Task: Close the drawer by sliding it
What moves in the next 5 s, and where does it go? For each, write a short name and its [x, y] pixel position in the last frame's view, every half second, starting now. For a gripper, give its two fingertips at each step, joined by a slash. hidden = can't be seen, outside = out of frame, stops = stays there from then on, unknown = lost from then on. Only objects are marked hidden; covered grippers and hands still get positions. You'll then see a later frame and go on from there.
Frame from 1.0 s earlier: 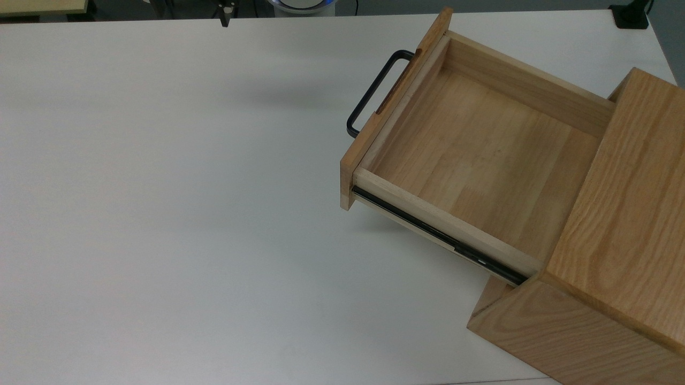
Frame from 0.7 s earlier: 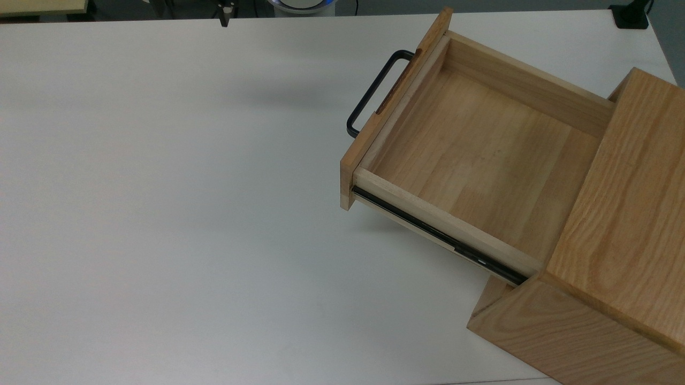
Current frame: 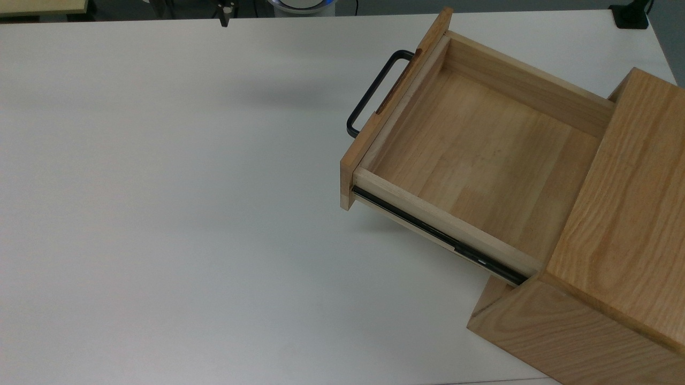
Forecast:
wooden drawer with black handle: [484, 153] [484, 153] [484, 153] [484, 153] [486, 154] [504, 163] [551, 186] [600, 210] [630, 224] [649, 233] [655, 236]
gripper: [166, 19]/[225, 28] [166, 19]/[225, 28] [166, 23]/[227, 27] [233, 44]/[259, 34] [326, 76]/[327, 76] [381, 107]/[381, 107] [434, 127]/[434, 127] [479, 156]/[479, 156] [504, 186]/[504, 186] [528, 192]/[529, 192] [537, 202]/[537, 202]

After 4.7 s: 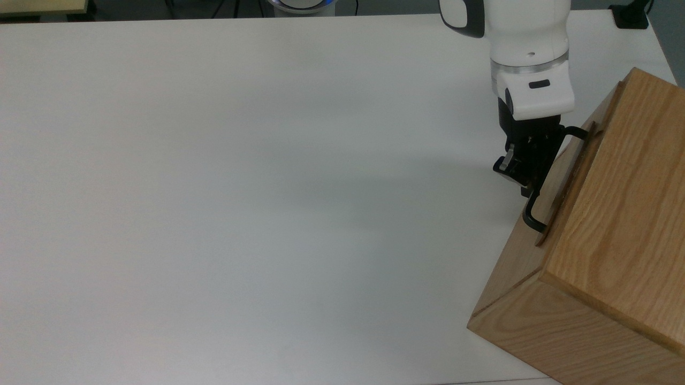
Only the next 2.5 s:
gripper: [533, 197]/[533, 197] [539, 205]/[539, 205] [490, 161]/[491, 161] [339, 61]/[342, 60] [248, 27]/[299, 28] [232, 58]/[291, 60]

